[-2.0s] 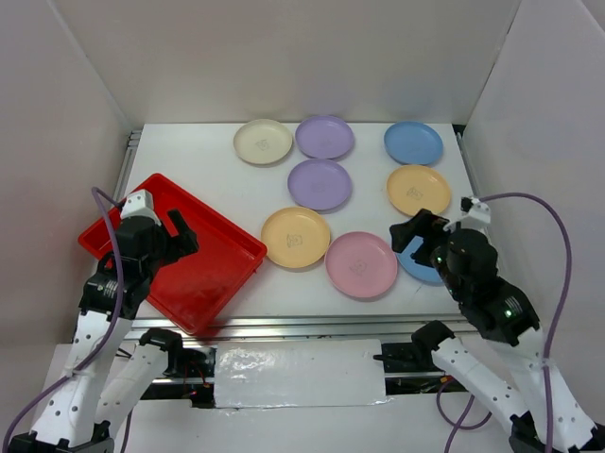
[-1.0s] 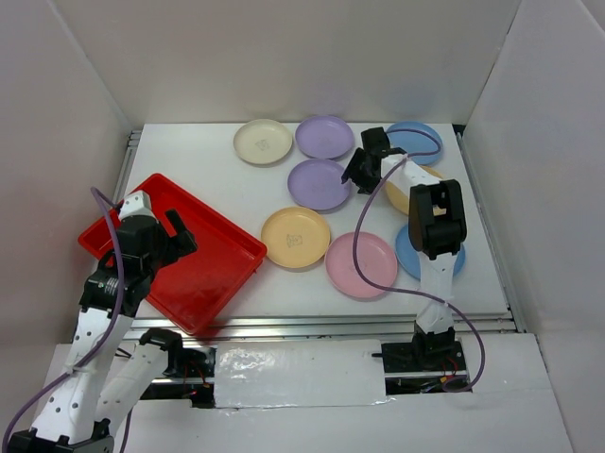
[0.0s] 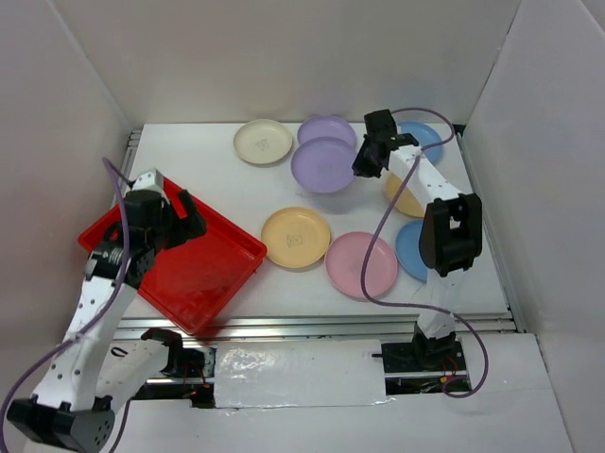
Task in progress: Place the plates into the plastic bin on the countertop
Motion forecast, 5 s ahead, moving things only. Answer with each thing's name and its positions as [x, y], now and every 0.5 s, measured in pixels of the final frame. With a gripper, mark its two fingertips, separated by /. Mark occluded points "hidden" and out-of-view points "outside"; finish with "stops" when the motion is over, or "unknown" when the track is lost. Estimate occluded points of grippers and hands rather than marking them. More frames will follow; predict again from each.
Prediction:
purple plate: [324, 164] [276, 174] [225, 189] [184, 220] [170, 247] [171, 253] stops
yellow plate: [296, 237] [296, 237] [296, 237] [296, 237] [296, 237] [296, 237] [296, 237] [297, 233] [295, 208] [231, 213] [155, 224]
robot's left gripper: [172, 232]/[205, 220] [207, 199]/[236, 190] [213, 195]/[213, 195] [133, 248]/[133, 248] [138, 273]/[153, 242] [243, 179]/[274, 177] [263, 208]/[290, 213] [270, 220]/[276, 221] [265, 200]/[269, 201] [162, 198]/[164, 196] [125, 257]/[126, 254]
robot's right gripper: [357, 172]/[357, 172] [305, 182]/[306, 182] [285, 189]/[316, 193] [320, 215]/[348, 222] [326, 213]/[353, 221] [339, 212]/[367, 219] [344, 221]/[371, 225] [342, 225]/[369, 228] [343, 226]/[370, 229] [341, 230]/[368, 233] [334, 235]/[361, 237]

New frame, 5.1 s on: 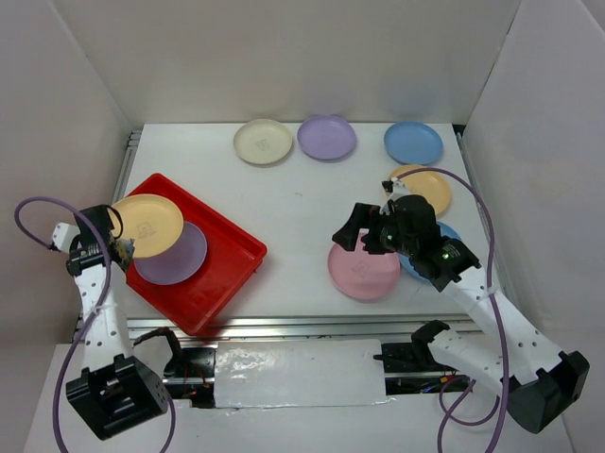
yellow plate: [147, 226] [167, 248] [170, 252] [170, 252] [170, 252] [170, 252] [170, 252] [170, 252] hidden hidden hidden
pink plate: [364, 266] [364, 266] [364, 266] [364, 266] [360, 263] [337, 246] [232, 235] [159, 230] [169, 250] stops
robot's left gripper: [125, 257]/[126, 254] [126, 260]/[136, 238] [209, 223]/[237, 209] [319, 238]/[348, 243] [316, 244]/[332, 247] [305, 237]/[305, 237] [154, 205]/[154, 205] [136, 261]/[136, 261] [121, 265]/[138, 232] [278, 220]/[311, 216] [365, 239]/[393, 242]
robot's right gripper: [334, 235]/[361, 237] [331, 234]/[359, 236] [342, 221]/[371, 228] [398, 211]/[426, 227] [395, 218]/[423, 233] [395, 218]/[423, 232] [382, 220]/[411, 232] [369, 219]/[399, 229] [369, 219]/[398, 229] [402, 205]/[430, 223] [423, 212]/[452, 232]

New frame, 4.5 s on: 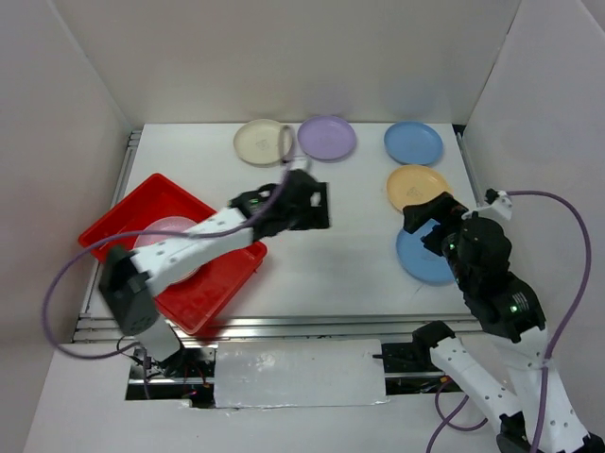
blue plate: [430, 251] [430, 251] [433, 251] [410, 244] [302, 219] [175, 237] [169, 247] stops
yellow plate: [419, 191] [419, 191] [419, 191] [419, 191] [419, 191] [419, 191] [419, 191] [419, 191] [416, 189] [384, 190] [344, 200]
robot's left gripper: [293, 218]/[327, 217] [366, 240]/[394, 243] [380, 237]/[403, 238] [393, 244]/[393, 244] [251, 208]/[251, 208] [144, 264]/[144, 264] [138, 265]/[159, 237] [251, 239]/[283, 237] [277, 241]/[310, 246] [270, 230]/[304, 231] [279, 191]/[306, 190]
robot's right gripper: [406, 204]/[434, 223] [422, 213]/[451, 232] [416, 220]/[447, 237] [416, 223]/[447, 239] [400, 225]/[430, 240] [384, 220]/[413, 234] [379, 212]/[408, 227] [426, 200]/[439, 227] [430, 200]/[436, 215] [421, 217]/[421, 217] [366, 212]/[366, 212]

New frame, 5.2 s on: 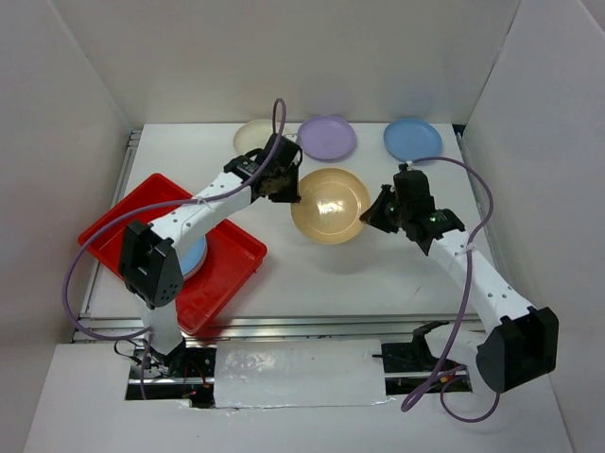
yellow plate: [331, 206] [213, 200] [175, 228] [168, 247] [168, 247] [168, 247] [168, 247] [168, 247] [168, 247] [168, 247] hidden
blue plate: [412, 141] [412, 141] [412, 141] [412, 141] [412, 141] [413, 140] [415, 139] [362, 172] [303, 200] [224, 202] [163, 221]
robot's left gripper: [294, 198]/[297, 198] [184, 213]/[184, 213] [135, 262]/[135, 261] [123, 260]/[142, 230] [203, 204]/[233, 193] [266, 215]/[298, 216] [257, 210]/[289, 210] [264, 193]/[296, 196] [271, 195]/[278, 195] [175, 211]/[175, 211] [137, 259]/[142, 246]
robot's right gripper: [362, 217]/[362, 217] [349, 211]/[374, 225] [344, 216]/[368, 229] [345, 214]/[369, 229] [402, 185]/[407, 212] [418, 152]/[417, 173] [419, 167]/[419, 167] [382, 194]/[382, 194] [343, 210]/[343, 210] [344, 221]/[368, 233] [341, 226]/[364, 237]

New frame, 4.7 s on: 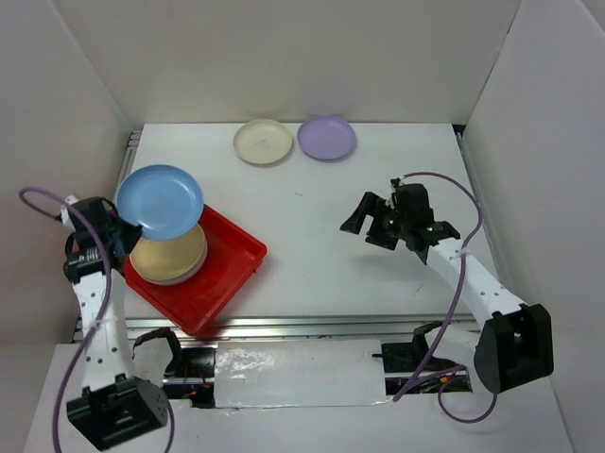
blue plate: [159, 202] [165, 233] [167, 245] [167, 245] [167, 245] [167, 245] [167, 245] [167, 245] [167, 245] hidden hidden
purple plate: [327, 138] [327, 138] [327, 138] [327, 138] [326, 138] [349, 161] [336, 187] [297, 192] [193, 216] [161, 237] [166, 244]
robot's left gripper: [138, 230]/[138, 230] [129, 264]/[143, 232] [140, 238]/[163, 213] [145, 223]/[171, 204] [149, 222]/[176, 204] [232, 193]/[263, 191] [287, 181]/[310, 183] [271, 190]/[271, 190] [130, 241]/[130, 241] [121, 266]/[140, 235] [200, 176]/[228, 161]
robot's right gripper: [342, 226]/[366, 238] [341, 226]/[364, 236] [344, 173]/[363, 191] [343, 136]/[355, 155] [343, 148]/[346, 154] [376, 173]/[376, 173] [371, 197]/[371, 197] [354, 208]/[381, 219] [349, 226]/[374, 238] [346, 226]/[372, 236] [350, 218]/[374, 229]

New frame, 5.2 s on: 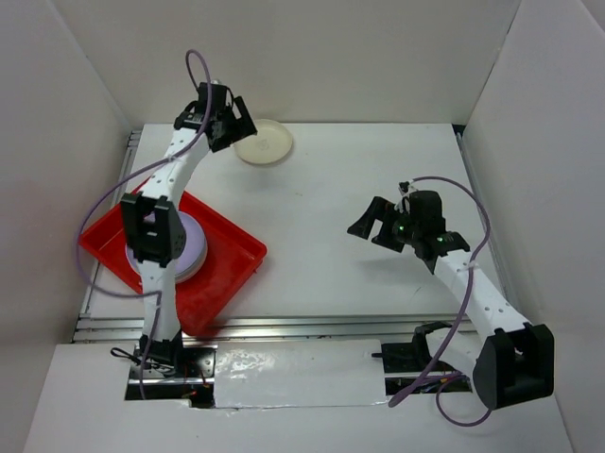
cream plate: [263, 142] [263, 142] [263, 142] [276, 154] [177, 210] [170, 230] [167, 244] stops
robot's left gripper: [227, 144]/[253, 131] [215, 161]/[234, 143] [240, 158]/[246, 153] [245, 168]/[245, 168] [149, 231]/[149, 231] [136, 255]/[136, 255] [128, 271]/[147, 240] [129, 249]/[161, 230] [128, 289]/[162, 269] [98, 302]/[131, 275] [96, 304]/[128, 276]
robot's right gripper: [350, 228]/[373, 238] [338, 246]/[358, 254] [342, 244]/[363, 248] [343, 243]/[365, 246] [338, 239]/[360, 239] [353, 244]/[376, 242] [359, 242]/[383, 240] [420, 227]/[452, 231] [469, 276]/[505, 277] [465, 300]/[500, 300] [452, 292]/[486, 293]

